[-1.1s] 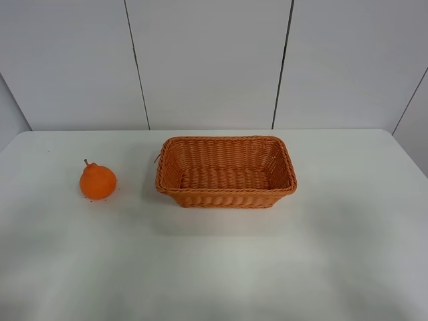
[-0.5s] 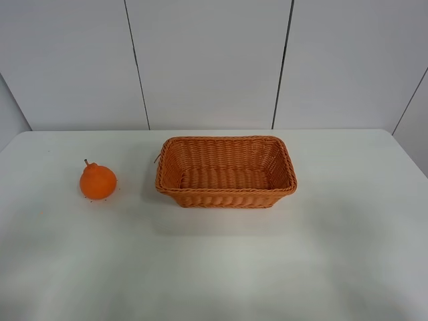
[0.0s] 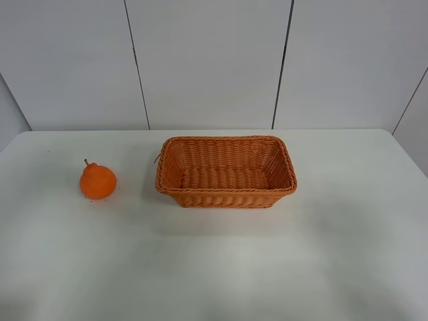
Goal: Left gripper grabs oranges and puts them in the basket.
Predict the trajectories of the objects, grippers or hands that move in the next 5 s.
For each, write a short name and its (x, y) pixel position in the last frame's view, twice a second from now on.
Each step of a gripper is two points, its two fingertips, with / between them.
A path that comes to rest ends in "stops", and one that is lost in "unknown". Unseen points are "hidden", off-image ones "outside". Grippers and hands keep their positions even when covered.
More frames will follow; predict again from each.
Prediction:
orange with stem: (98, 181) (98, 181) (98, 181) (98, 181) (97, 181) (97, 175) (108, 138) (144, 119) (206, 141) (220, 168) (223, 171)
black left gripper: outside (10, 149)/(50, 150) (58, 149)/(89, 148) (77, 174)/(106, 172) (82, 179)/(106, 179) (85, 172)/(95, 176) (95, 133)/(106, 138) (130, 113)/(142, 119) (194, 135)/(204, 141) (208, 153)/(220, 160) (199, 136)/(223, 145)

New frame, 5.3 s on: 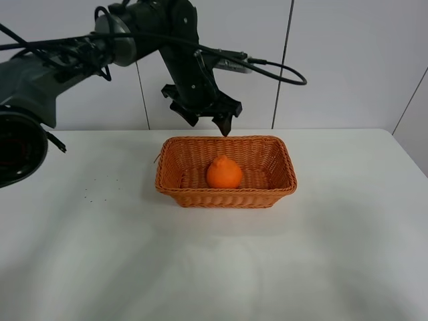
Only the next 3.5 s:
black left gripper: (193, 126)/(225, 136) (128, 113)/(160, 118) (82, 114)/(116, 115) (41, 120)/(78, 120) (0, 126)/(39, 129) outside outside outside

